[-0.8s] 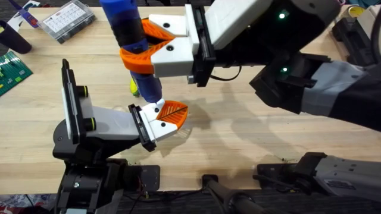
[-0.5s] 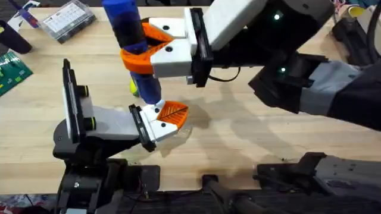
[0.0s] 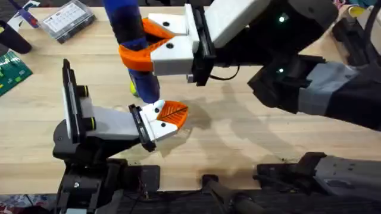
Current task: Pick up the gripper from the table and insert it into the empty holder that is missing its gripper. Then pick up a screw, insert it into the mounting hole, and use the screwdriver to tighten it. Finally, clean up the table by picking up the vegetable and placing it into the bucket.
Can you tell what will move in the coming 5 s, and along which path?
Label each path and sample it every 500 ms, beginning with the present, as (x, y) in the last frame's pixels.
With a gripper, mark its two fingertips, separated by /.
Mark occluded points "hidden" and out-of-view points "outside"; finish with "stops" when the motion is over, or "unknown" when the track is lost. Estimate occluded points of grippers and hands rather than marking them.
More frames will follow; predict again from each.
blue electric screwdriver: (135, 46) (135, 50) (136, 52) (137, 53) (138, 53) (137, 53) (151, 33) (178, 15) (225, 26) (236, 33) hidden
robot's right gripper: (118, 45)/(118, 44) (119, 51)/(119, 50) (121, 53)/(121, 52) (122, 54)/(122, 53) (123, 56)/(123, 55) (122, 54)/(122, 53) outside outside (222, 7)/(222, 7) (233, 31)/(234, 31) (225, 36)/(225, 36)

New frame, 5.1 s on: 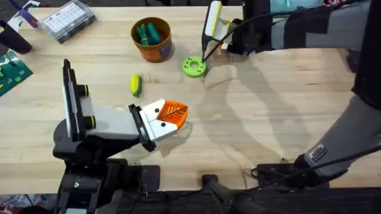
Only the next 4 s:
robot's right gripper: (224, 38)/(224, 38) (218, 48)/(224, 23) (213, 50)/(218, 25) stops

